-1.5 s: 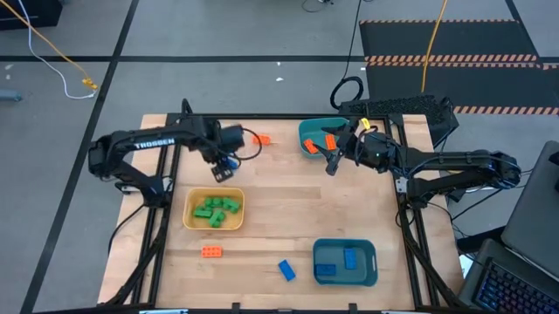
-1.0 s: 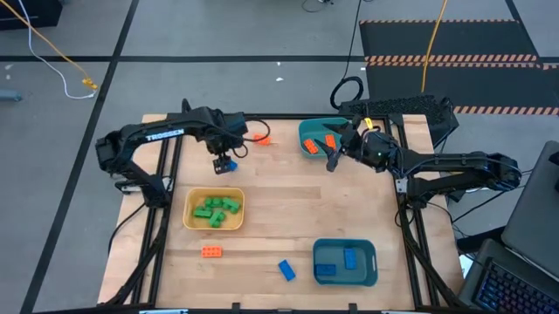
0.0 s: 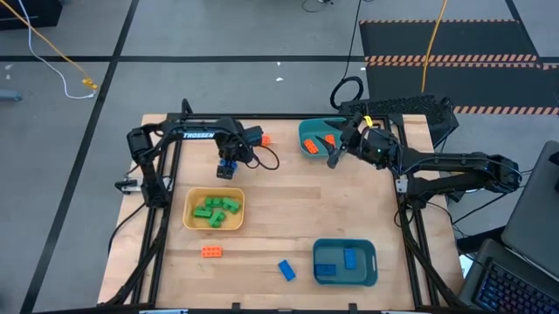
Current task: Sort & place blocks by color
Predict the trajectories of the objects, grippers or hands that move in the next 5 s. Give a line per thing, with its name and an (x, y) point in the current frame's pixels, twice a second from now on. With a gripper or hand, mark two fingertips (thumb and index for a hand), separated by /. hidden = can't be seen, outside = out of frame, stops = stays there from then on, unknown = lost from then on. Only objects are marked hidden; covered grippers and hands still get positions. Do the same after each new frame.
blue block: (228, 163) hidden hidden hidden (307, 147) (308, 149) (310, 151) (310, 151) (312, 154) (316, 170) (325, 208)
robot's left gripper: (228, 154)/(225, 171) (227, 156)/(224, 171) (229, 161)/(227, 167) (257, 152)/(257, 159) (306, 144)/(306, 152) (308, 147)/(308, 155) (311, 149)/(310, 158) (311, 149)/(311, 157) (308, 144)/(308, 156) (283, 121)/(289, 143) (279, 155)/(282, 171)
robot's right gripper: (316, 135)/(325, 121) (316, 135)/(325, 121) (316, 134)/(325, 121) (316, 134)/(325, 121) (308, 154)/(312, 139) (308, 150)/(313, 135) (304, 152)/(309, 138) (303, 158)/(307, 144) (304, 156)/(306, 148) (308, 170)/(309, 162) (323, 214)/(319, 206)

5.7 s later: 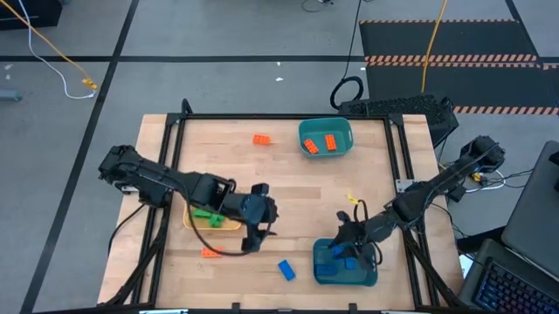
blue block: (337, 250) (335, 258) (335, 264) stops
blue block: (286, 270) (286, 270) (286, 270) (286, 270) (286, 270) (286, 270) (287, 270) (289, 255) (303, 232) (315, 221) (317, 219)
robot's left gripper: (279, 216)/(277, 233) (278, 219)/(277, 236) (282, 237)/(277, 252) (290, 249)/(282, 262) (293, 257)/(280, 271) (294, 263)/(283, 277) (291, 262)/(281, 274) (289, 255)/(284, 262) (306, 224)/(303, 234) (316, 212)/(314, 222) (314, 213)/(312, 226)
robot's right gripper: (332, 257)/(329, 249) (335, 261)/(331, 249) (333, 257)/(328, 244) (323, 244)/(319, 229) (323, 241)/(319, 225) (324, 241)/(319, 225) (324, 241)/(319, 225) (323, 241)/(319, 226) (320, 233)/(318, 217) (314, 227)/(315, 211) (315, 224)/(316, 210)

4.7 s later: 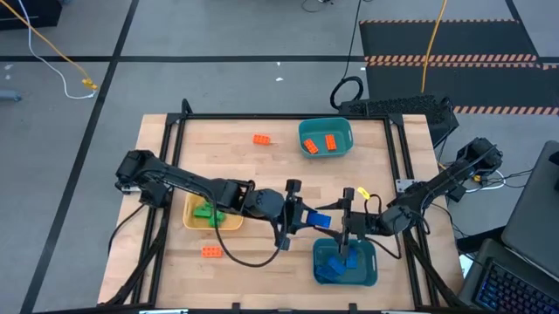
blue block: (318, 220) (316, 219) (330, 243) (333, 255) (329, 257) stops
human hand: outside outside outside outside outside outside (220, 312)/(220, 304) (225, 312)/(226, 297) (229, 310)/(232, 290) (232, 311)/(235, 293) (235, 312)/(240, 300)
robot's left gripper: (317, 214)/(315, 224) (306, 205)/(303, 222) (280, 187)/(279, 204) (277, 187)/(277, 201) (274, 185)/(274, 196) (265, 147)/(267, 157) (249, 131)/(254, 142) (253, 133)/(255, 147) (255, 131)/(256, 143) (259, 134)/(260, 146) (260, 140)/(259, 148)
robot's right gripper: (314, 225)/(316, 207) (315, 223)/(316, 214) (328, 251)/(326, 242) (336, 258)/(334, 248) (334, 261)/(331, 240) (310, 224)/(310, 202) (304, 199)/(308, 180) (303, 190)/(308, 171) (303, 188)/(308, 169) stops

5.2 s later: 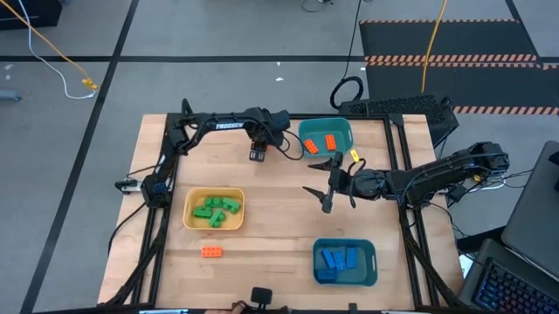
human hand: (236, 312)/(242, 304) (248, 312)/(253, 304) (260, 312)/(264, 304) (270, 312)/(273, 304) outside outside outside outside outside outside outside
robot's left gripper: (260, 140)/(259, 146) (283, 125)/(283, 132) (306, 120)/(307, 132) (291, 119)/(293, 134) (282, 161)/(283, 173) (259, 216)/(259, 227) (222, 232)/(223, 243) (212, 245)/(212, 256) (206, 245)/(206, 259) (211, 245)/(212, 263) (220, 248)/(220, 256)
robot's right gripper: (303, 186)/(308, 167) (306, 188)/(311, 168) (309, 195)/(313, 173) (309, 195)/(313, 174) (315, 184)/(322, 164) (323, 191)/(329, 171) (325, 201)/(329, 180) stops

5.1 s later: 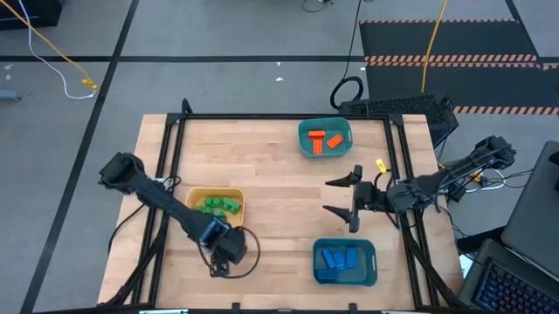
orange block: hidden (268, 218) (292, 206) (299, 204) (301, 203) (300, 200) (307, 178) (319, 148) (323, 137) stops
robot's left gripper: (224, 248)/(224, 256) (267, 213)/(268, 222) (292, 202)/(292, 212) (302, 197)/(302, 207) (303, 197)/(302, 207) (304, 190)/(303, 206) (283, 166)/(284, 184) (273, 159)/(275, 170) (268, 164)/(269, 173) (253, 158)/(255, 167) (242, 156)/(245, 165)
robot's right gripper: (324, 204)/(327, 183) (315, 222)/(313, 197) (301, 218)/(300, 194) (295, 217)/(294, 194) (295, 216)/(293, 195) (292, 206)/(292, 197) (296, 181)/(300, 173) (310, 146)/(314, 140) (323, 131)/(328, 127) (325, 125)/(338, 118) (309, 139)/(320, 128)

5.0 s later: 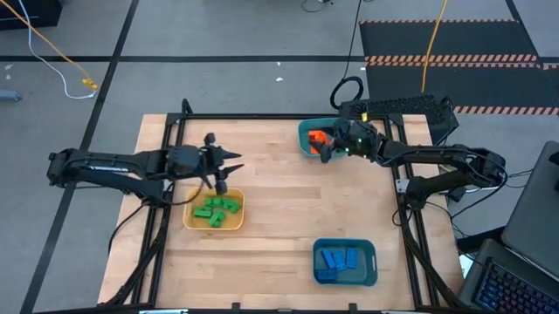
robot's left gripper: (242, 156)/(245, 165) (236, 162)/(238, 171) (236, 164)/(238, 172) (237, 166)/(238, 175) (239, 167)/(240, 176) (237, 169)/(237, 178) (230, 171)/(230, 179) (222, 173)/(222, 181) stops
robot's right gripper: (309, 139)/(320, 128) (302, 168)/(309, 149) (313, 178)/(320, 160) (325, 180)/(330, 160) (329, 192)/(328, 171) (342, 190)/(341, 168) (345, 190)/(344, 168) stops

